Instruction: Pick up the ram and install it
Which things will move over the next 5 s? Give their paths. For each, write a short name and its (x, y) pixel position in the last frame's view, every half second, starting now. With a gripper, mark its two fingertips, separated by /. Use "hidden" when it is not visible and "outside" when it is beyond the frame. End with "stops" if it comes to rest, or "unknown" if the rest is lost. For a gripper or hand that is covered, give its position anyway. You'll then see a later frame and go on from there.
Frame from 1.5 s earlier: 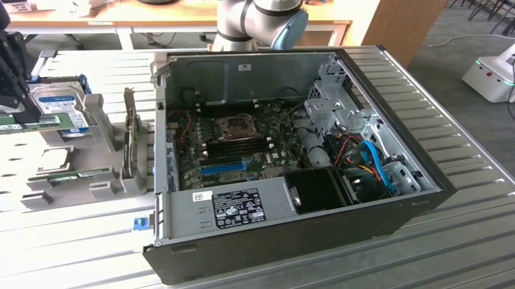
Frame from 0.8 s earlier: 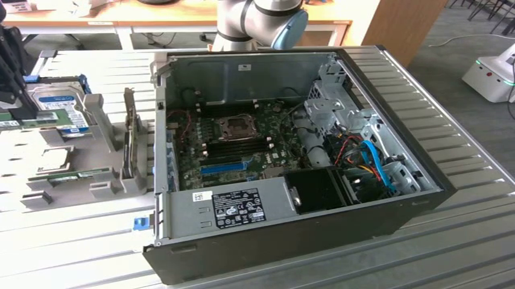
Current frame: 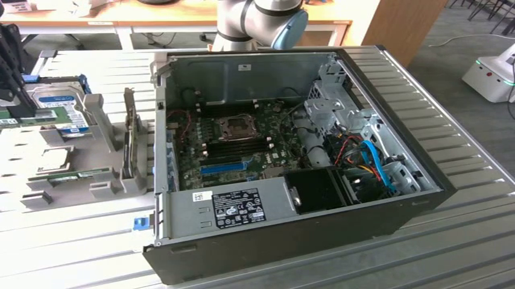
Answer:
green RAM stick: (12, 120) (19, 119) (27, 118) (36, 117) (47, 116) (58, 115) (71, 115) (83, 113) (94, 113) (105, 112) (117, 111)
robot gripper: (25, 117)/(27, 114) (33, 116)/(35, 113) (41, 116)/(43, 113) (51, 115)/(53, 111) (63, 114)/(65, 111) (76, 113)/(77, 110) (89, 112)/(90, 109) (101, 112)/(102, 108) (113, 111)/(113, 108) (124, 110)/(125, 107) (135, 109)/(136, 106)

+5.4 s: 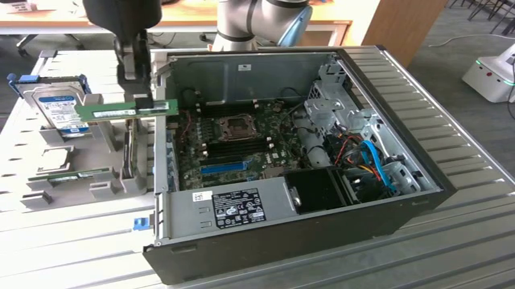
green RAM stick: (126, 110) (139, 109) (152, 108) (165, 107) (177, 106) (188, 105) (199, 104) (210, 104) (221, 103) (231, 103) (240, 102)
robot gripper: (145, 108)/(146, 105) (157, 107)/(158, 104) (170, 106)/(170, 103) (183, 105)/(183, 102) (194, 104)/(194, 101) (206, 103)/(206, 100) (217, 103)/(217, 100) (227, 102)/(227, 99) (238, 102)/(238, 98) (249, 101)/(249, 98) (257, 100)/(257, 97)

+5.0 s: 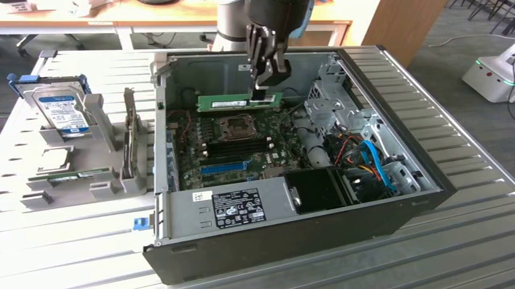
green RAM stick: (240, 102) (241, 101) (241, 100) (240, 98) (238, 94) (237, 89) stops
robot gripper: (257, 100)/(257, 97) (259, 100)/(259, 97) (258, 98)/(258, 95) (257, 96)/(257, 92) (256, 91)/(256, 88) (254, 87)/(254, 84) (253, 83)/(253, 80) (252, 80)/(252, 77) (251, 80)/(251, 76) (251, 82)/(251, 79) (251, 84)/(251, 81)

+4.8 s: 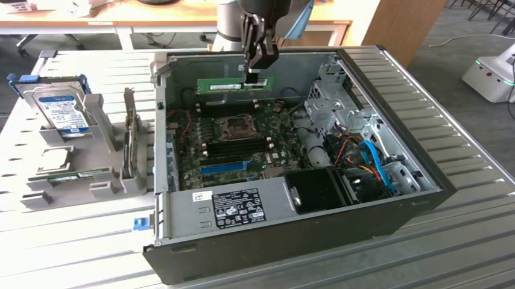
green RAM stick: (235, 85) (235, 87) (236, 89) (236, 91) (236, 93) (238, 93) stops

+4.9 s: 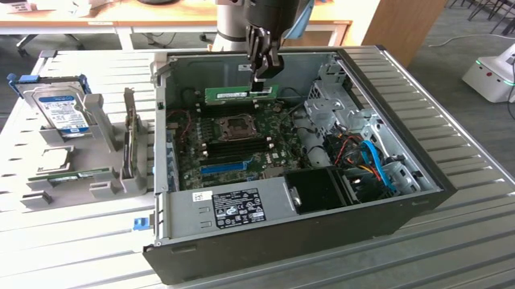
green RAM stick: (241, 95) (241, 97) (241, 98) (240, 101) (240, 105) (240, 108) (239, 112) (239, 116) (239, 119) (239, 122) (239, 125)
robot gripper: (257, 92)/(257, 88) (256, 94)/(256, 90) (256, 96)/(256, 93) (256, 99)/(256, 95) (255, 102)/(255, 99) (255, 106)/(255, 103) (254, 110)/(254, 106) (253, 113)/(253, 110) (253, 117)/(253, 113) (253, 120)/(253, 117) (253, 123)/(253, 120)

